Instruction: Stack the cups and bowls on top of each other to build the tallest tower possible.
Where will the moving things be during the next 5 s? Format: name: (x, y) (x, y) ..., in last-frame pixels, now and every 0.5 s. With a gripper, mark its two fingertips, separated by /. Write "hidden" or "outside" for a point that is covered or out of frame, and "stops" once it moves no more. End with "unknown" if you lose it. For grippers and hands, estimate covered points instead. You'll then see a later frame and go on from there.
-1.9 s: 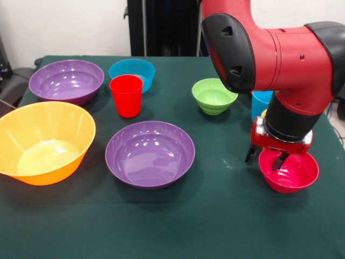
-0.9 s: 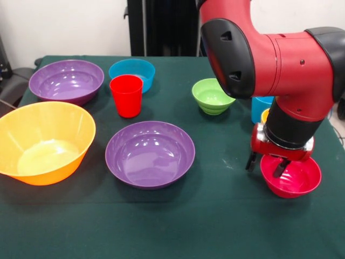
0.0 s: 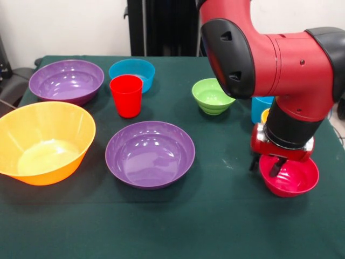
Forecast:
pink bowl: (288, 173) (299, 182) (297, 182) (297, 182) (297, 182) (297, 182) (289, 184) (284, 185) (284, 185) (283, 185) (280, 186)
gripper: (274, 177)/(256, 173) (275, 181)/(275, 181) (272, 182)/(272, 182) (272, 182)/(272, 182) (272, 182)/(272, 182) (271, 182)/(271, 182) (266, 183)/(266, 183) (258, 184)/(258, 184) (258, 184)/(258, 184) (258, 185)/(258, 185) (255, 185)/(255, 185)

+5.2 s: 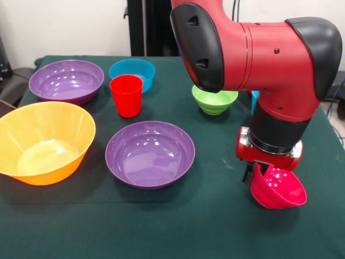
pink bowl: (278, 187) (277, 187) (278, 190) (279, 194) (279, 194) (276, 196) (271, 196) (268, 197) (271, 198) (275, 198) (277, 199)
gripper: (253, 186)/(253, 186) (251, 187)/(251, 187) (252, 191)/(252, 191) (253, 194)/(253, 194) (253, 194)/(253, 194) (251, 195)/(251, 195) (245, 194)/(245, 194) (241, 195)/(241, 195) (245, 194)/(245, 194) (249, 195)/(249, 195) (251, 195)/(251, 195)

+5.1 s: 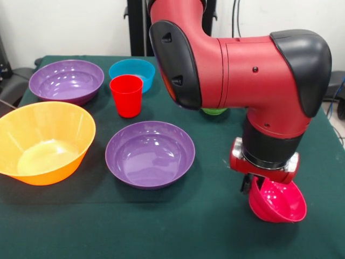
pink bowl: (277, 199) (278, 199) (271, 211) (258, 219) (255, 222) (256, 223) (259, 222) (255, 220) (246, 220) (241, 221) (239, 221)
gripper: (251, 196)/(251, 196) (252, 196)/(252, 196) (244, 207)/(244, 207) (231, 214)/(231, 214) (227, 218)/(227, 218) (228, 219)/(228, 219) (232, 220)/(232, 220) (228, 219)/(228, 219) (218, 220)/(218, 220) (214, 220)/(214, 220) (213, 221)/(213, 221)

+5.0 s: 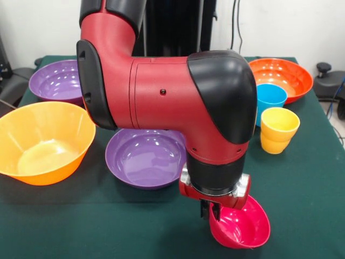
pink bowl: (239, 221) (239, 221) (238, 221) (237, 222) (236, 222) (234, 222) (228, 222) stops
gripper: (212, 221)/(212, 221) (212, 221)/(212, 221) (211, 222)/(211, 222) (209, 224)/(209, 224) (208, 224)/(208, 224) (208, 224)/(208, 224) (218, 227)/(196, 221) stops

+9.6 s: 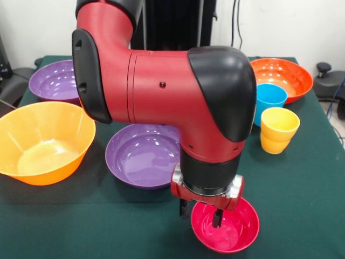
gripper: (213, 227)/(190, 220) (214, 223)/(190, 216) (213, 220)/(188, 212) (212, 220)/(188, 213) (214, 219)/(190, 212) (220, 216)/(195, 209) (226, 213)/(200, 206) (227, 215)/(200, 207) (228, 212)/(200, 205) (230, 201)/(202, 193) (233, 187)/(205, 180)

